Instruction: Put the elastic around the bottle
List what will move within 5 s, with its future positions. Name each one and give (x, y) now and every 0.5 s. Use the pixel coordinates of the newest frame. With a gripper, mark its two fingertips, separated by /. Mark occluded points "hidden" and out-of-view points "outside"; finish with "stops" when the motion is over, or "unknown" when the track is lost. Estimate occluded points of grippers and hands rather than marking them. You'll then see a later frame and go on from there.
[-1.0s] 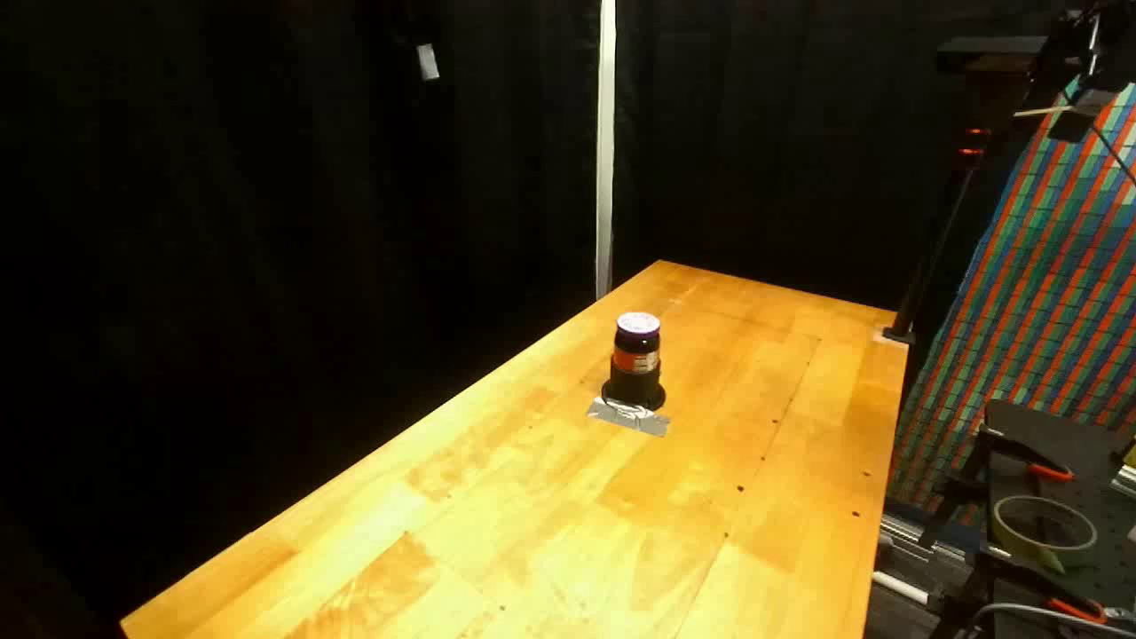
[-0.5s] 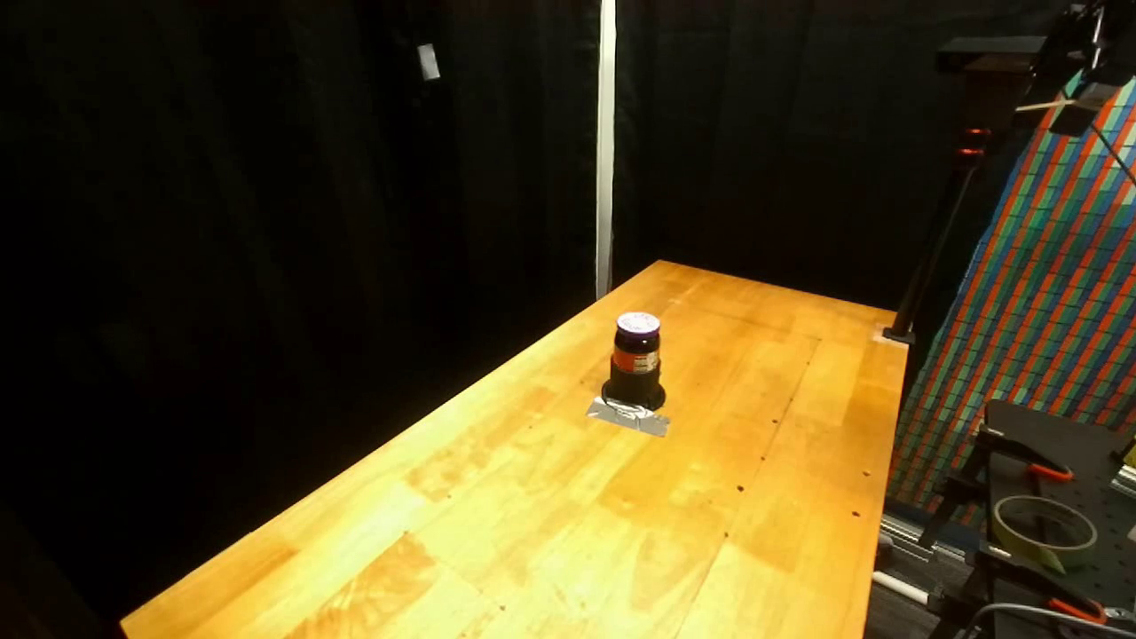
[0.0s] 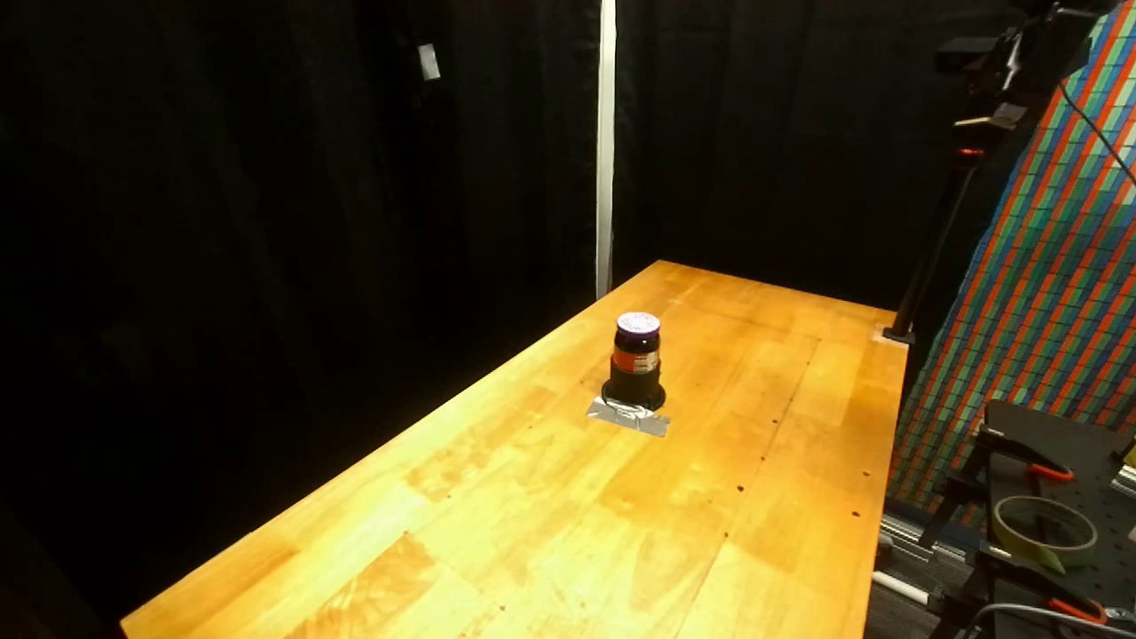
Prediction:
tan elastic band: (976, 121) (846, 179) (717, 224) (647, 272) (632, 310) (626, 329) (633, 331) (639, 335) (639, 339) stops
gripper: (962, 138)/(982, 148) (841, 190)/(842, 204) (724, 228)/(715, 246) (658, 265)/(642, 283) (644, 301)/(627, 320) (635, 320)/(618, 339) (647, 324)/(630, 344) (657, 329)/(641, 350) (656, 332)/(642, 355) (667, 329)/(653, 354) (679, 338)/(668, 359)

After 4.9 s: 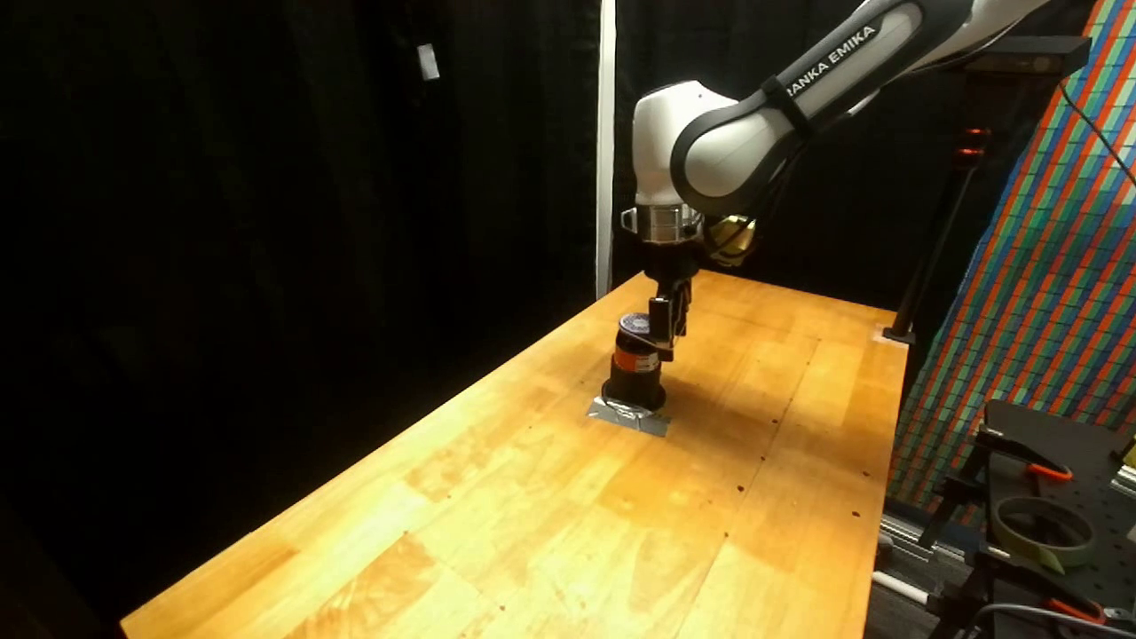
gripper: (679, 334)/(667, 359) (674, 346)/(668, 356) (668, 358)/(664, 365) (660, 357)/(654, 363) (662, 339)/(654, 344) (662, 336)/(653, 341) (667, 334)/(658, 339) (675, 329)/(667, 335) stops

